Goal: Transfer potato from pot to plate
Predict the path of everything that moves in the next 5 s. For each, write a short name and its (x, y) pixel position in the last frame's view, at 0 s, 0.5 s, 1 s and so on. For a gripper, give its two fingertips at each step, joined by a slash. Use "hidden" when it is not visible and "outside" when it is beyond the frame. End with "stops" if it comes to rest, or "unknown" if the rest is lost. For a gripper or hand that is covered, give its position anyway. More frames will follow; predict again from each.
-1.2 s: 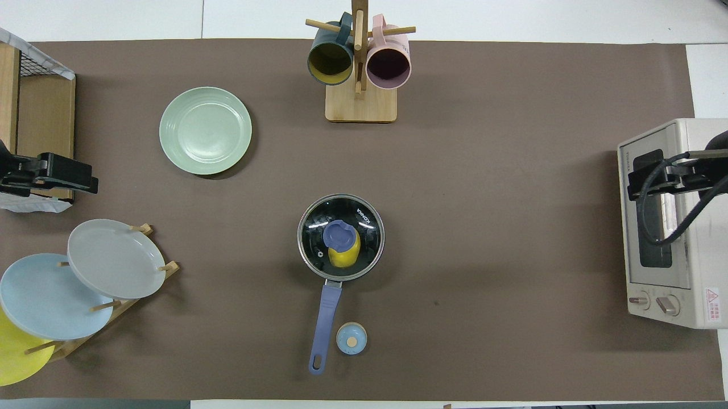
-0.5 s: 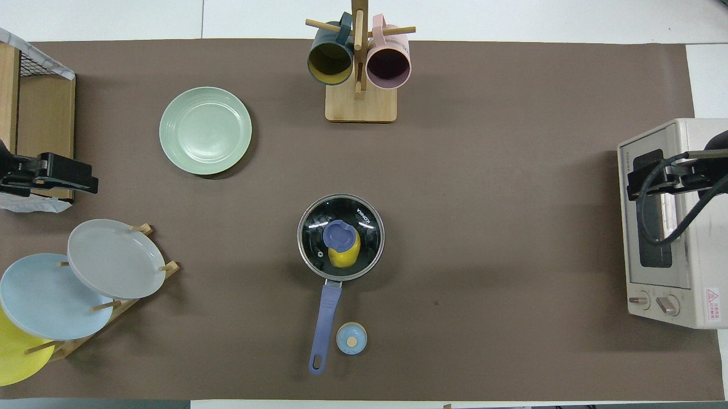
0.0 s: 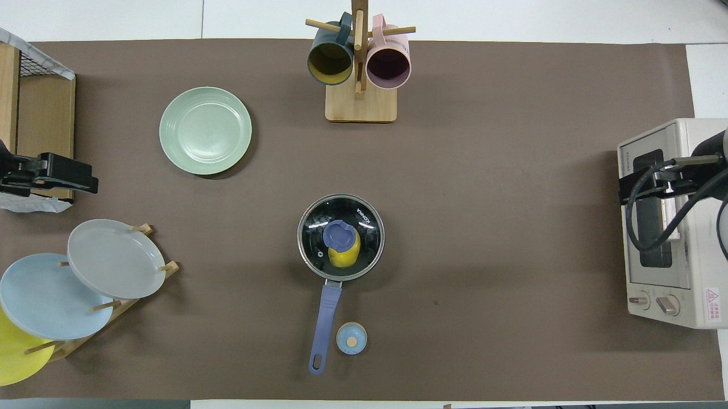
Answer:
glass lid with blue knob: (340, 236) (340, 236) (340, 236) hidden hidden hidden hidden hidden hidden (528, 184) (544, 201)
robot's left gripper: (89, 184)/(25, 187) (89, 184)/(25, 187) (89, 184)/(26, 187) (90, 184)/(26, 187) (90, 184)/(26, 187) (90, 184)/(26, 187) (91, 184)/(28, 187) (92, 184)/(28, 187) (193, 189)/(132, 198) (348, 251)/(300, 260) (362, 249)/(318, 258)
robot's right gripper: (684, 192)/(621, 196) (540, 192)/(482, 201) (373, 225)/(321, 230) (363, 220)/(317, 228) (363, 224)/(319, 231) (362, 225)/(322, 232) (356, 227)/(326, 232) (361, 220)/(329, 225) (462, 173)/(430, 182) (553, 171)/(525, 181) (562, 197)/(536, 207)

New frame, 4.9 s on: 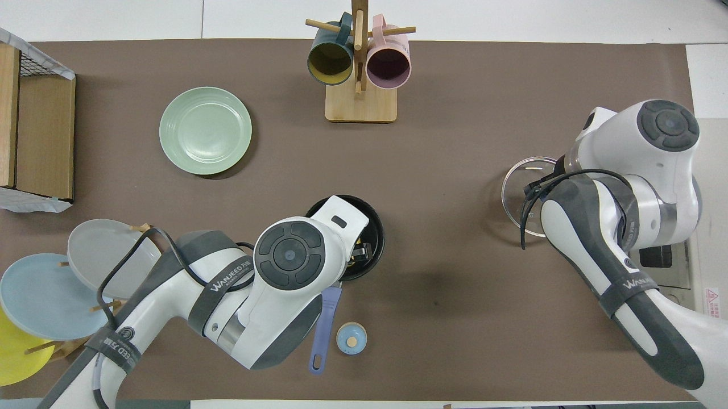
glass lid with blue knob: (543, 197) (546, 212) stops
yellow potato: hidden hidden hidden hidden hidden hidden (226, 156) (187, 133) (200, 136) stops
robot's left gripper: (358, 251)/(313, 259) (363, 247)/(320, 256) (362, 247)/(322, 256) (362, 246)/(324, 254) (357, 247)/(331, 252) (347, 227)/(319, 235) (226, 139)/(195, 150) (192, 122)/(165, 128) (212, 136)/(186, 140) (186, 111)/(141, 118) (93, 153)/(31, 163)
robot's right gripper: (561, 190)/(535, 200) (562, 203)/(535, 213) (601, 178)/(556, 193) (668, 175)/(610, 191) (679, 185)/(619, 197) (672, 188)/(611, 200) (677, 187)/(616, 197) (682, 183)/(620, 192) (687, 183)/(624, 192) (690, 184)/(627, 191) (680, 184)/(620, 191)

